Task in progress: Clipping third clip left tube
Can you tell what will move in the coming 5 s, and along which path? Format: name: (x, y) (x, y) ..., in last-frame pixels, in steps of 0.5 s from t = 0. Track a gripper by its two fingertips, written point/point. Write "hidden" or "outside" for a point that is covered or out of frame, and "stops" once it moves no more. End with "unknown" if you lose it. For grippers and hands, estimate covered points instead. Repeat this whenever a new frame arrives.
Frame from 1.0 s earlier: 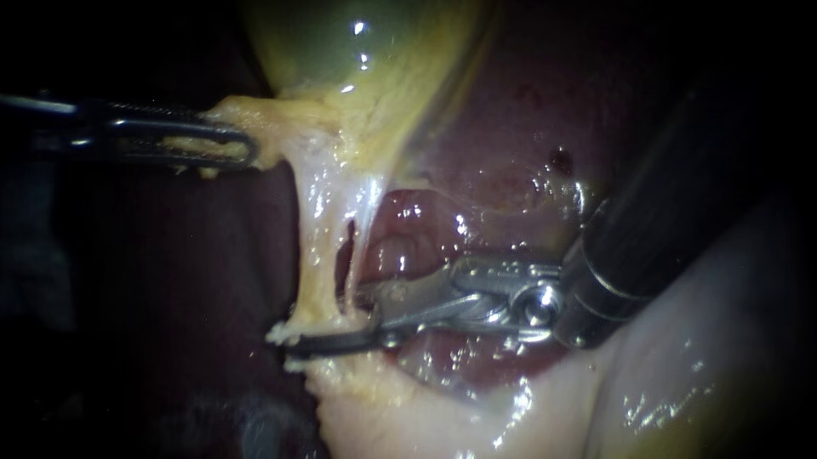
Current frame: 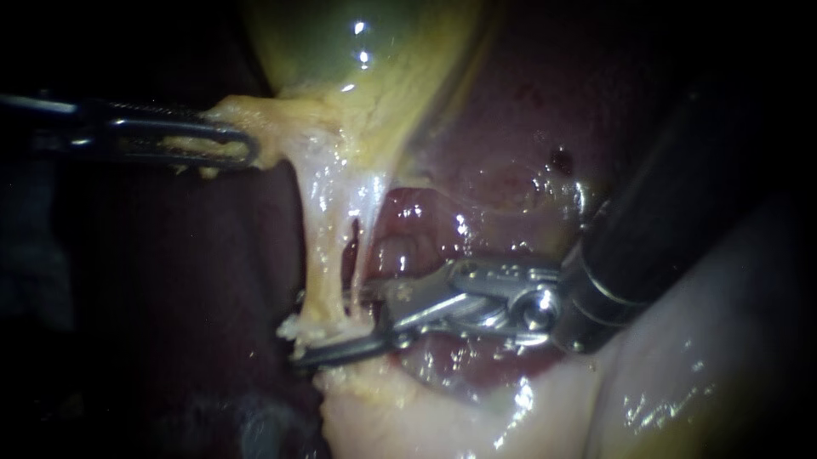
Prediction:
white surgical clip: hidden hidden hidden (447, 277) (448, 286) (449, 296) (440, 299) (416, 290) (396, 283) (378, 277) (359, 279)
right gripper: (292, 363)/(304, 301) (328, 346)/(340, 283) (364, 329)/(375, 266) (400, 312)/(411, 249) (401, 324)/(409, 257) (402, 336)/(407, 265) (393, 338)/(398, 267) (371, 327)/(379, 260) (351, 317)/(361, 254) (333, 315)/(345, 250) (314, 316)/(327, 251)

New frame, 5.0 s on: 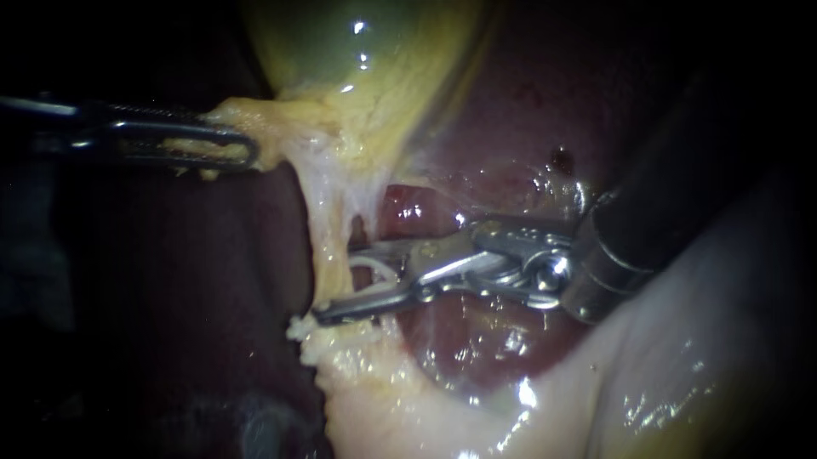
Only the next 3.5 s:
white surgical clip: (359, 279) (341, 264) (337, 250) (330, 236) (316, 221) (311, 214) stops
right gripper: (314, 316)/(327, 251) (297, 295)/(314, 237) (294, 279)/(305, 226) (282, 263)/(293, 210) (266, 249)/(278, 197) (261, 239)/(271, 197) (263, 232)/(270, 203) (266, 224)/(268, 210)

